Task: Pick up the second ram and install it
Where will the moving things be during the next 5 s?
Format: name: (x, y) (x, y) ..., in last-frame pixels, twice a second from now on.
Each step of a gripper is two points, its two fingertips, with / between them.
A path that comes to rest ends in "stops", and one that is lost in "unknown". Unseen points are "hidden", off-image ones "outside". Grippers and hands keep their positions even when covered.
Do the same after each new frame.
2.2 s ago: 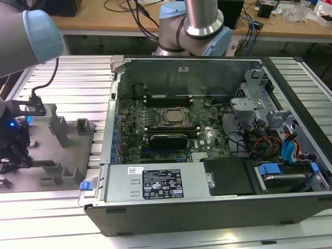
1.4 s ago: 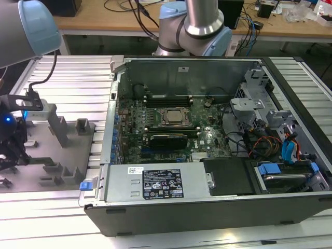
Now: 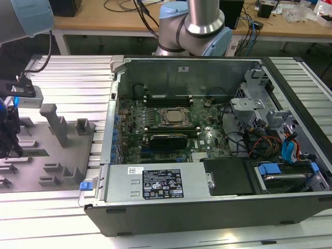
green RAM stick: (22, 153) (18, 149) (15, 145) (12, 141) (9, 138) (6, 134) (3, 130) (1, 126) (0, 122) (0, 118) (0, 115)
gripper: (18, 159)/(17, 161) (14, 155)/(13, 156) (11, 152)/(10, 154) (8, 149)/(7, 150) (5, 145)/(4, 147) (1, 141)/(0, 143) outside outside outside outside outside

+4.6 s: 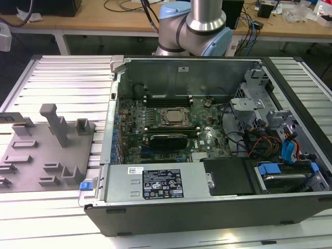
green RAM stick: (0, 118) (0, 114) (0, 111) (0, 108) (0, 106) (0, 104) (0, 101) (0, 98) (0, 92) (0, 84) (0, 75)

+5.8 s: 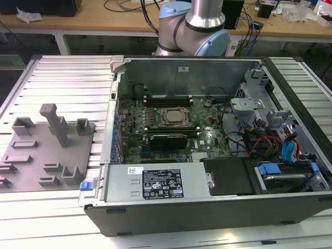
green RAM stick: (0, 62) (6, 59) (12, 56) (18, 53) (24, 50) (36, 51) (50, 51) (62, 51) (73, 51) (83, 51) (92, 50)
gripper: outside outside (3, 59)/(2, 60) (15, 59)/(15, 60) (31, 59)/(30, 60) (42, 59)/(41, 60) (54, 59)/(53, 60) (66, 59)/(65, 61) (75, 59)/(75, 61) (87, 59)/(86, 61) (98, 59)/(98, 60)

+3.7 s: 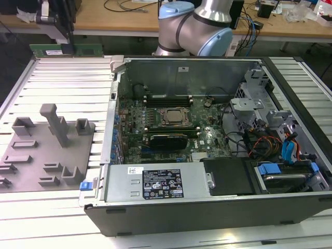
green RAM stick: (67, 51) (77, 51) (87, 51) (96, 50) (107, 50) (119, 50) (132, 50) (142, 51) (152, 51) (162, 52) (172, 52)
gripper: (71, 59)/(71, 61) (79, 59)/(78, 61) (89, 59)/(89, 61) (102, 59)/(101, 60) (113, 59)/(113, 60) (124, 59)/(124, 61) (135, 59)/(135, 61) (145, 59)/(145, 61) (158, 60)/(158, 61) (169, 60)/(169, 61) (178, 60)/(178, 61)

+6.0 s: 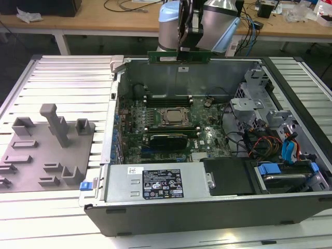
green RAM stick: (179, 58) (180, 62) (180, 67) (180, 72) (179, 79) (179, 82) (179, 86) (178, 90) (178, 95) (177, 99) (177, 103)
gripper: (180, 67)/(181, 69) (181, 73)/(181, 74) (181, 76)/(181, 77) (180, 81)/(181, 82) (180, 86)/(180, 88) (180, 91)/(180, 92) (180, 91)/(180, 92) (180, 91)/(180, 92) (178, 103)/(178, 104) (178, 106)/(178, 107) (178, 109)/(178, 110)

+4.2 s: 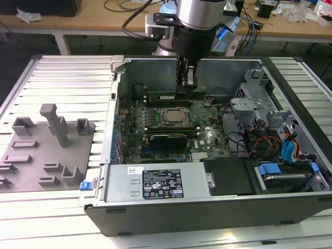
green RAM stick: (177, 96) (177, 100) (177, 104) (177, 107) (176, 111) (176, 114) (175, 116) (175, 118) (175, 119) (175, 121) (175, 122)
gripper: (178, 104)/(178, 105) (178, 107)/(178, 108) (178, 111)/(178, 112) (177, 115)/(177, 116) (177, 117)/(177, 118) (177, 120)/(177, 121) (176, 122)/(176, 123) (176, 123)/(176, 124) (176, 125)/(176, 126) (175, 127)/(175, 128) (175, 128)/(175, 129)

